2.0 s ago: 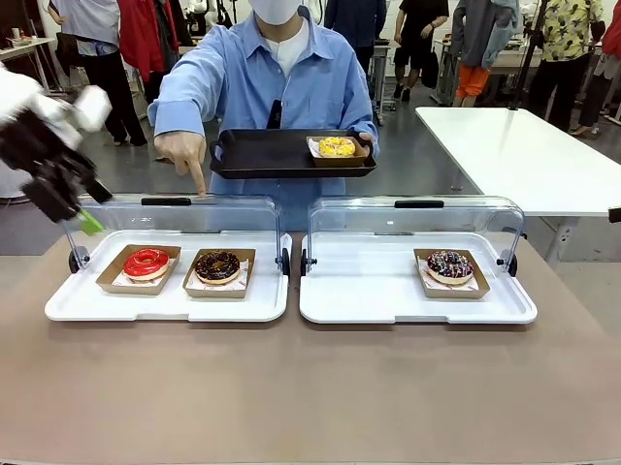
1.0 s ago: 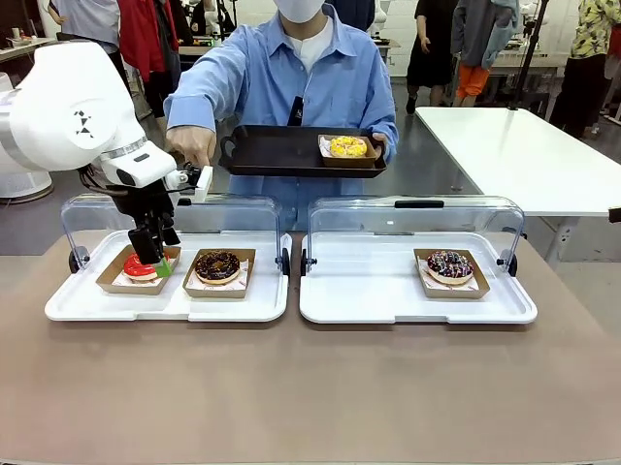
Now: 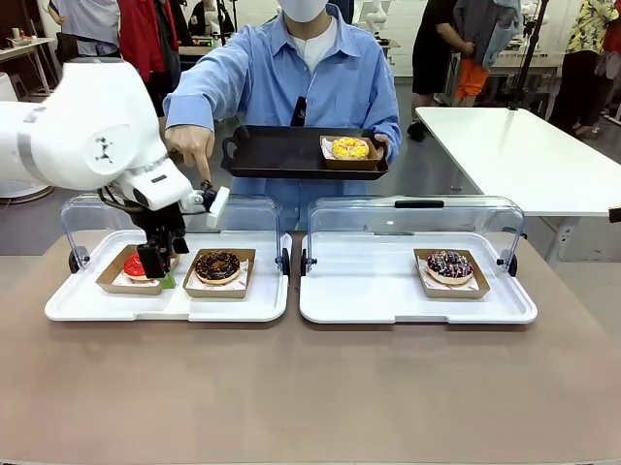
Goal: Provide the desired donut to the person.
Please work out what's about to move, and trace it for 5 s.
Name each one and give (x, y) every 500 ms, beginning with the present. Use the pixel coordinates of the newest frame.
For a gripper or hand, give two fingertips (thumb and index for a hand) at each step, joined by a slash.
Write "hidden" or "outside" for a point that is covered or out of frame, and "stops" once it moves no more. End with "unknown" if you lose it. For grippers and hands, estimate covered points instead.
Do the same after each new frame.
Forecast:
chocolate donut with gold sprinkles in paper box: (219, 272) (219, 272) (219, 272) (219, 272) (219, 272) (219, 272) (220, 273) (218, 272) (213, 270) (207, 255) (201, 223)
hand on the left: (210, 156)/(209, 185) (210, 157)/(209, 188) (211, 156)/(210, 189) (212, 157)/(211, 189) (212, 158)/(211, 190) (210, 159)/(209, 191) (216, 153)/(214, 174) (224, 144)/(221, 157) (228, 139)/(223, 157) stops
robot's left gripper: (170, 286)/(183, 255) (173, 299)/(189, 268) (176, 301)/(190, 271) (181, 306)/(195, 276) (184, 308)/(197, 280) (188, 306)/(196, 286) (192, 300)/(194, 295) (193, 296)/(194, 295) (191, 290)/(192, 289) (174, 278)/(174, 278) (169, 244)/(169, 244)

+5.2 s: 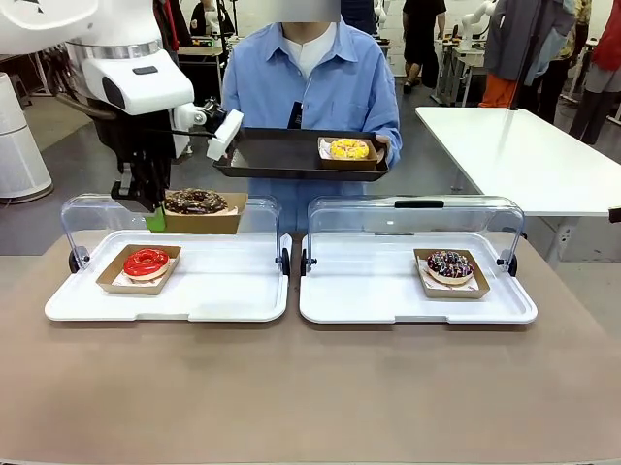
chocolate donut with gold sprinkles in paper box: (199, 210) (196, 211) (194, 211) (191, 202) (196, 167) (208, 137) (218, 143) (226, 149) (227, 157) (228, 164) (228, 164)
black serving tray: (301, 154) (298, 161) (295, 169) (293, 173) (291, 172) (289, 170) stops
yellow donut in paper box: (348, 153) (349, 162) (349, 171) (349, 176) (348, 174) (346, 171) stops
hand on the left: (227, 138)/(219, 157) (217, 141)/(210, 164) (208, 145)/(201, 170) (203, 146)/(195, 173) (203, 150)/(195, 172) (200, 157)/(194, 174) (198, 157)/(192, 174) (196, 157)/(191, 173) (194, 156)/(188, 173) (192, 156)/(187, 173) (196, 150)/(190, 173)
hand on the right: (376, 137)/(381, 156) (379, 143)/(384, 164) (381, 149)/(386, 172) (382, 152)/(387, 177) (382, 150)/(386, 175) (380, 148)/(385, 173) (379, 148)/(383, 172) stops
robot's left gripper: (161, 229)/(161, 229) (151, 228)/(151, 228) (154, 227)/(154, 226) (154, 227)/(154, 226) (152, 182)/(152, 181) (174, 131)/(174, 131) (188, 139)/(189, 138) (196, 158)/(197, 158) (197, 164)/(200, 160) (192, 168)/(207, 153) (191, 169)/(207, 154)

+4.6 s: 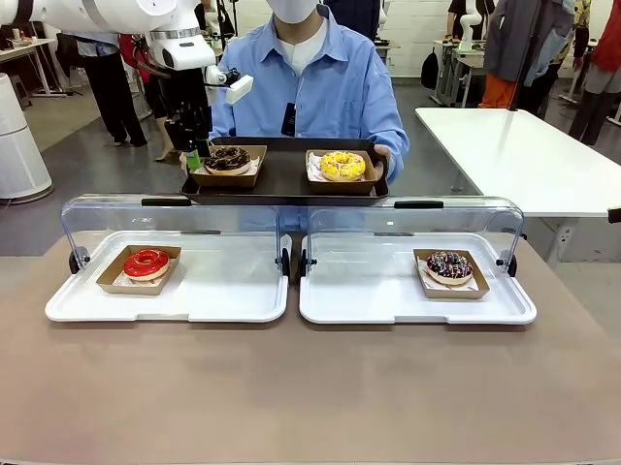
chocolate donut with gold sprinkles in paper box: (228, 165) (228, 164) (225, 165) (246, 156) (267, 148) (343, 147) (421, 146) (466, 153) (504, 161) (534, 169) (549, 175)
black serving tray: (284, 171) (284, 170) (282, 171) (301, 161) (319, 152) (384, 145) (430, 139) (463, 143) (495, 150) (521, 159) (535, 166)
yellow donut in paper box: (342, 171) (342, 169) (338, 169) (352, 158) (366, 147) (416, 134) (445, 125) (467, 129) (488, 137) (509, 144) (522, 151)
hand on the left: (192, 157)/(187, 173) (197, 148)/(190, 172) (197, 148)/(188, 172) (215, 144)/(211, 167) (232, 139)/(233, 162) (313, 142)/(323, 160) (403, 148)/(410, 159) (457, 157)/(462, 165) (501, 167)/(506, 173) (537, 175)/(540, 183) (555, 182)/(558, 191)
hand on the right: (375, 147)/(379, 171) (376, 146)/(379, 170) (372, 145)/(376, 170) (380, 137)/(385, 158) (389, 129)/(395, 147) (421, 119)/(427, 132) (428, 112)/(437, 121) (445, 116)/(451, 125) (465, 124)/(469, 133) (484, 132)/(485, 140) (497, 139)/(496, 147)
robot's left gripper: (192, 167)/(207, 152) (191, 169)/(208, 152) (187, 167)/(205, 149) (145, 186)/(162, 164) (126, 224)/(142, 192) (128, 224)/(143, 193) (128, 224)/(143, 192) (66, 204)/(91, 175) outside/(17, 196) outside/(12, 218) outside/(16, 221)

